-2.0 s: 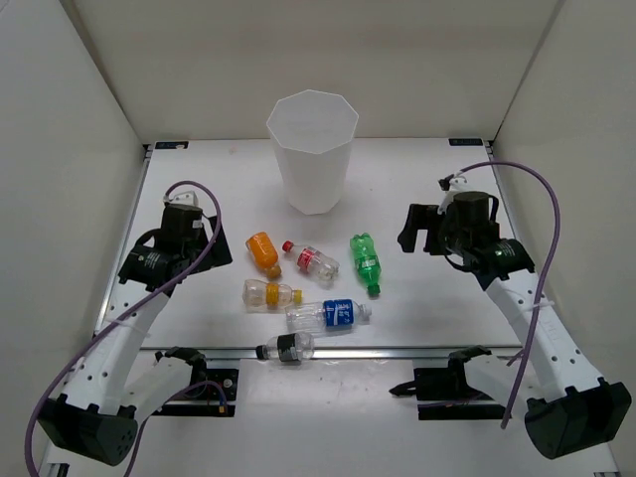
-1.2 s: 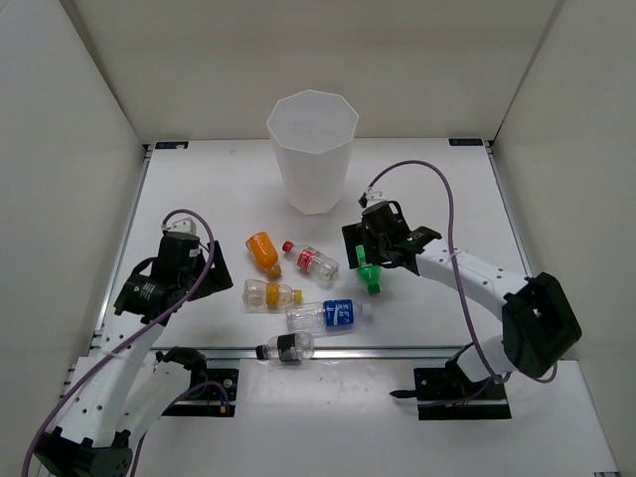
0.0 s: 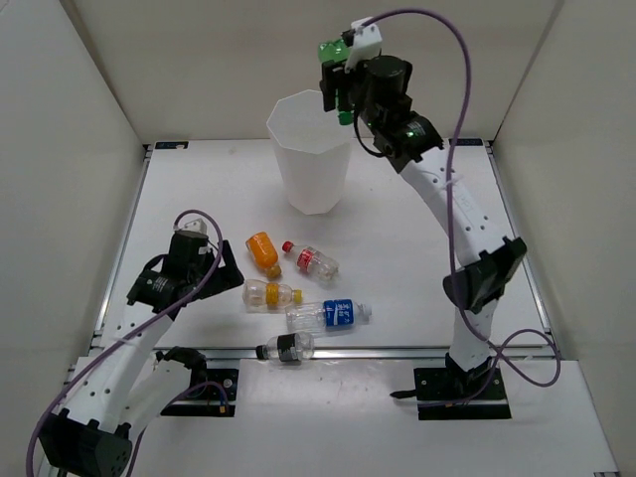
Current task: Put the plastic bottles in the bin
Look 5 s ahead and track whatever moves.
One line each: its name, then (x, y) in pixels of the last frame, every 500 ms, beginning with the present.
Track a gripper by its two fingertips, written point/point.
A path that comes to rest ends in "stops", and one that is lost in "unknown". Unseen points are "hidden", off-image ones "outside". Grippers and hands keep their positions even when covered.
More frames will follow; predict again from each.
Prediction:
green bottle: (338, 80) (320, 113) hidden hidden hidden hidden hidden hidden hidden hidden hidden
orange bottle: (263, 253) (263, 253) (263, 253) (263, 253) (265, 252) (261, 224) (290, 227) (294, 231) (308, 146) (320, 124) hidden
robot's left gripper: (209, 288)/(241, 277) (214, 285)/(245, 274) (229, 265)/(259, 252) (236, 246)/(264, 231) (247, 245)/(265, 235) (241, 218)/(259, 207) (277, 221)/(294, 212) (276, 222)/(292, 214) (239, 219)/(264, 206) (225, 278)/(254, 263) (229, 281)/(259, 270)
robot's right gripper: (325, 83)/(350, 75) (308, 119)/(330, 110) (305, 114)/(344, 94) (367, 210)/(407, 199) (365, 237)/(403, 226) (325, 256)/(354, 233) (281, 249)/(305, 224) (283, 235)/(300, 222) (298, 153)/(318, 141) (308, 116)/(335, 104) (305, 129)/(336, 106)

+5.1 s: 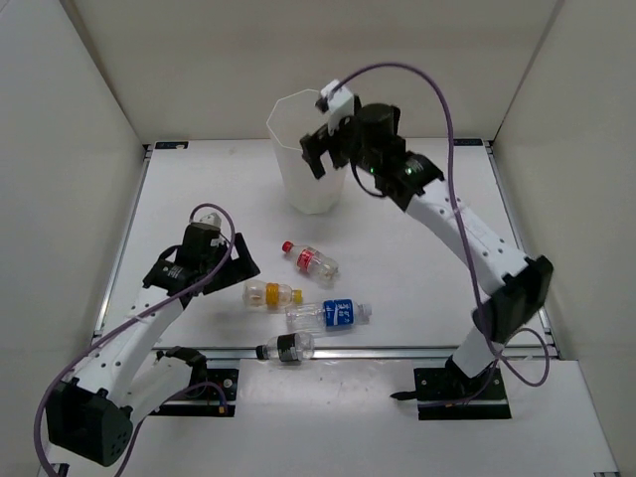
clear bottle with red label: (312, 261) (312, 261) (311, 259) (285, 188) (310, 129) hidden hidden hidden hidden hidden hidden
clear bottle with yellow label: (270, 294) (270, 294) (270, 294) (270, 294) (270, 294) (270, 294) (270, 293) (271, 285) (266, 265) (286, 102) (321, 137)
robot's left gripper: (227, 281)/(257, 270) (217, 308)/(247, 293) (217, 320)/(246, 303) (222, 312)/(251, 296) (237, 296)/(265, 280) (244, 294)/(272, 277) (243, 310)/(269, 291) (251, 291)/(275, 274) (254, 256)/(274, 244) (271, 80)/(295, 68) (294, 95)/(325, 83)
robot's right gripper: (303, 155)/(334, 129) (308, 260)/(332, 236) (302, 271)/(320, 252) (280, 188)/(296, 170) (308, 111)/(327, 99) (303, 122)/(335, 101) (353, 164)/(390, 148) (402, 199)/(440, 197) (404, 235)/(440, 233) (378, 262)/(409, 246) (359, 290)/(377, 263)

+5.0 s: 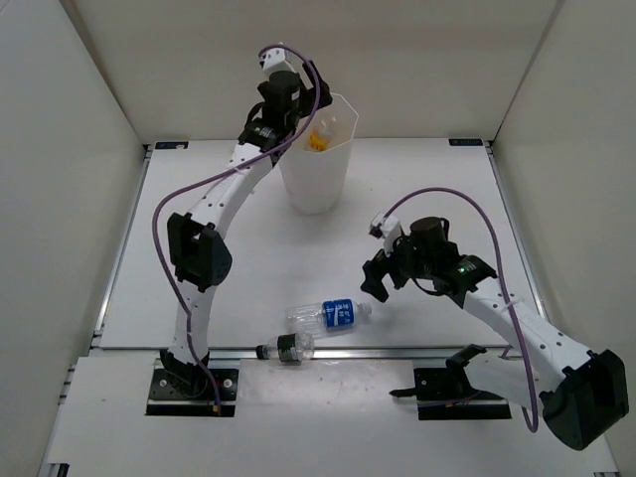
clear bottle with blue label: (327, 315) (327, 315) (327, 311) (316, 207) (312, 95) (310, 122) (310, 143) stops
clear bottle with black label: (287, 348) (287, 348) (288, 349) (288, 349) (288, 349) (288, 349) (288, 349) (288, 349) (288, 344) (291, 310) (292, 137)
robot's left gripper: (295, 99)/(326, 86) (251, 184)/(286, 182) (231, 291)/(262, 289) (239, 311)/(268, 312) (242, 306)/(271, 302) (239, 302)/(268, 297) (267, 315)/(291, 324) (277, 323)/(298, 343) (281, 335)/(301, 357) (288, 314)/(302, 327) (283, 134)/(308, 135)
robot's right gripper: (361, 287)/(381, 260) (340, 319)/(343, 284) (329, 328)/(329, 304) (312, 233)/(322, 209) (301, 84)/(320, 65) (294, 109)/(322, 85) (322, 152)/(351, 128) (361, 221)/(387, 201) (382, 223)/(408, 207) (386, 221)/(411, 206) (400, 228)/(431, 221)

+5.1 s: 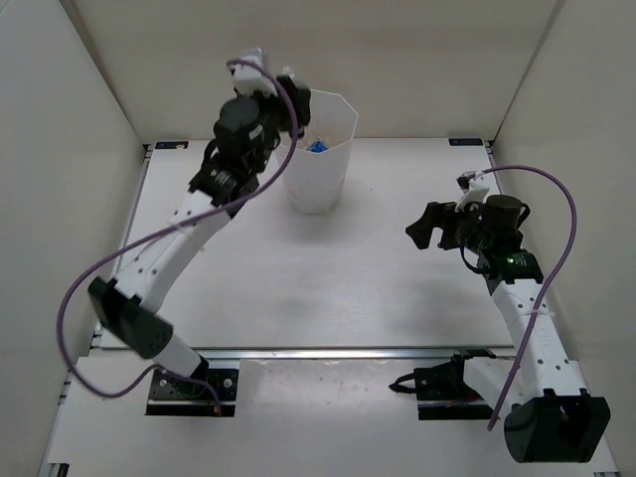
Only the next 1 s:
clear bottle with black label: (292, 102) (313, 123) (327, 146)
robot's left gripper: (282, 93)/(306, 91) (289, 101)/(321, 94) (215, 200)/(251, 192)
robot's right gripper: (408, 228)/(439, 223) (425, 229)/(460, 228) (428, 251)/(463, 257)

